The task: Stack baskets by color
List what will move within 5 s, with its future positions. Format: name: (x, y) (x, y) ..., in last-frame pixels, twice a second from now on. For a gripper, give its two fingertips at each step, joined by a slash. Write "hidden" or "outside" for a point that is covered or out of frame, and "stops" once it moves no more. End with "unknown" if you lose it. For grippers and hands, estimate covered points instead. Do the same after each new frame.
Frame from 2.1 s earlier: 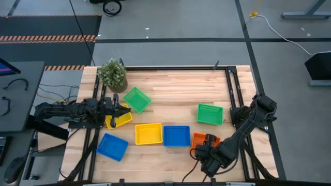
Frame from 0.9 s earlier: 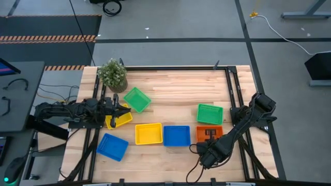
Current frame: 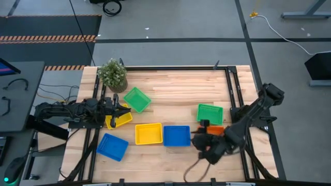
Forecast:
green basket: (138, 100) (138, 100) (138, 100) (138, 100) (138, 100) (138, 100) (138, 100) (136, 98) (136, 98) (154, 103) (161, 104)
robot's left gripper: (131, 110)/(131, 111) (131, 110)/(131, 111) (131, 110)/(131, 111) (128, 106)/(128, 107) (132, 97)/(132, 97) (139, 106)/(139, 110) (149, 106)/(152, 112) (146, 100)/(149, 104) (147, 100)/(149, 103) (157, 112)/(157, 113) (159, 115)/(158, 115)
robot's right gripper: (190, 139)/(191, 133) (157, 126)/(158, 119) (151, 113)/(154, 108) (170, 120)/(172, 114) (178, 118)/(179, 112) (181, 121)/(183, 115) (191, 123)/(194, 117) (193, 123)/(196, 118) (193, 124)/(196, 119) (192, 123)/(196, 118) (181, 119)/(182, 113)

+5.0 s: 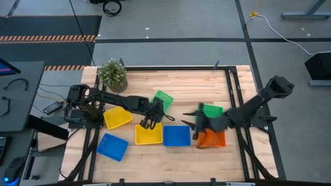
green basket: (161, 104) (165, 102) (168, 102) (187, 103) (212, 109) (212, 111) stops
robot's left gripper: (159, 115)/(158, 115) (163, 114)/(163, 115) (164, 112)/(164, 113) (156, 92)/(156, 98) (156, 95)/(157, 100) (158, 95)/(159, 100) stops
robot's right gripper: (181, 119)/(182, 113) (175, 110)/(173, 105) (172, 109)/(171, 107) (183, 108)/(183, 108) (209, 119)/(209, 119) (209, 121)/(209, 119) (208, 121)/(209, 116) (205, 118)/(205, 117) (206, 122)/(207, 119) (201, 119)/(202, 116) (201, 120)/(202, 116)

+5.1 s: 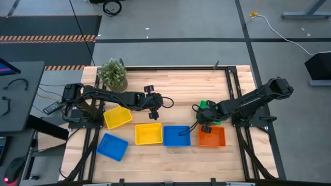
yellow basket: (118, 116) (118, 116) (118, 116) (118, 116) (118, 116) (118, 116) (118, 116) (116, 113) (141, 124) (149, 132) (148, 132)
robot's left gripper: (159, 98)/(160, 102) (159, 98)/(160, 102) (159, 98)/(159, 103) (143, 109)/(143, 112) (120, 119)/(121, 122) (127, 121)/(131, 127) (126, 120)/(127, 125) (123, 122)/(123, 122) (149, 133)/(149, 133) (156, 145)/(156, 146) (154, 143)/(154, 143)
robot's right gripper: (201, 120)/(202, 116) (202, 118)/(202, 116) (197, 117)/(198, 112) (182, 125)/(183, 119) (180, 130)/(180, 124) (182, 145)/(181, 139) (179, 159)/(178, 152) (185, 166)/(184, 159) (198, 176)/(195, 168) (205, 175)/(203, 168) (204, 174)/(202, 167)

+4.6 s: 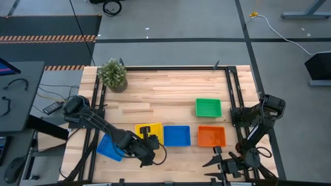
blue basket: (112, 147) (112, 147) (112, 147) (112, 147) (112, 147) (112, 147) (113, 148) (116, 151) (150, 139) (174, 132) (174, 133)
robot's left gripper: (156, 145)/(156, 145) (153, 142)/(153, 142) (153, 139)/(154, 141) (150, 141)/(151, 146) (115, 166)/(115, 170) (108, 159)/(107, 166) (113, 156)/(112, 161) (113, 161)/(113, 162) (160, 146)/(160, 147) (176, 140)/(176, 140) (178, 140)/(178, 143)
robot's right gripper: (204, 175)/(202, 167) (204, 174)/(202, 166) (204, 174)/(202, 166) (203, 174)/(202, 166) (203, 173)/(201, 166) (200, 171)/(199, 163) (200, 171)/(199, 163) (200, 171)/(199, 163) (207, 175)/(205, 167) (213, 170)/(212, 162) (212, 170)/(211, 162)

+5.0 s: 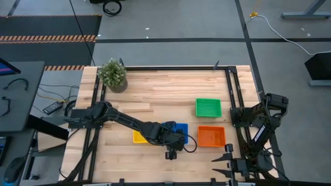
orange basket: (212, 136) (212, 136) (212, 136) (212, 136) (212, 135) (213, 129) stops
yellow basket: (147, 132) (147, 132) (147, 132) (147, 132) (147, 132) (147, 132) (146, 132) (142, 128) (145, 101) (146, 88) (147, 87)
yellow basket: (147, 133) (147, 133) (147, 133) (147, 133) (147, 133) (147, 133) (146, 132) (142, 129) (145, 102) (146, 88) (147, 88)
robot's left gripper: (178, 140)/(178, 143) (173, 138)/(173, 144) (144, 147)/(145, 151) (140, 148)/(140, 151) (149, 137)/(150, 145) (148, 141)/(148, 147) (146, 143)/(146, 145) (144, 138)/(144, 138) (155, 102)/(155, 103) (154, 89)/(155, 89) (155, 87)/(156, 87)
robot's right gripper: (212, 170)/(211, 162) (210, 169)/(210, 162) (206, 177)/(204, 170) (208, 167)/(208, 164) (208, 159)/(207, 153) (212, 148)/(212, 141) (209, 161)/(209, 154) (211, 170)/(210, 162) stops

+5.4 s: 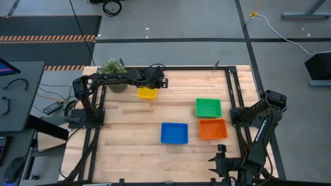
blue basket: (174, 133) (174, 133) (174, 133) (174, 133) (171, 128) (169, 113) (168, 102) (168, 97) (169, 93) (168, 91) (168, 90)
blue basket: (174, 134) (174, 134) (174, 134) (174, 134) (171, 129) (169, 113) (168, 102) (168, 98) (169, 93) (168, 92) (168, 91)
robot's left gripper: (158, 85)/(160, 85) (151, 97)/(154, 100) (146, 133)/(148, 138) (148, 140)/(150, 144) (149, 138)/(152, 142) (147, 121)/(150, 124) (139, 98)/(142, 102) (139, 96)/(142, 99) (138, 94)/(141, 98) (137, 92)/(140, 95) (137, 92)/(140, 95)
robot's right gripper: (209, 170)/(209, 161) (198, 166)/(197, 158) (178, 152)/(176, 142) (173, 148)/(173, 139) (176, 138)/(176, 137) (174, 121)/(174, 120) (176, 105)/(175, 104) (178, 102)/(176, 97) (182, 99)/(181, 99) (179, 83)/(179, 83) (178, 94)/(178, 94)

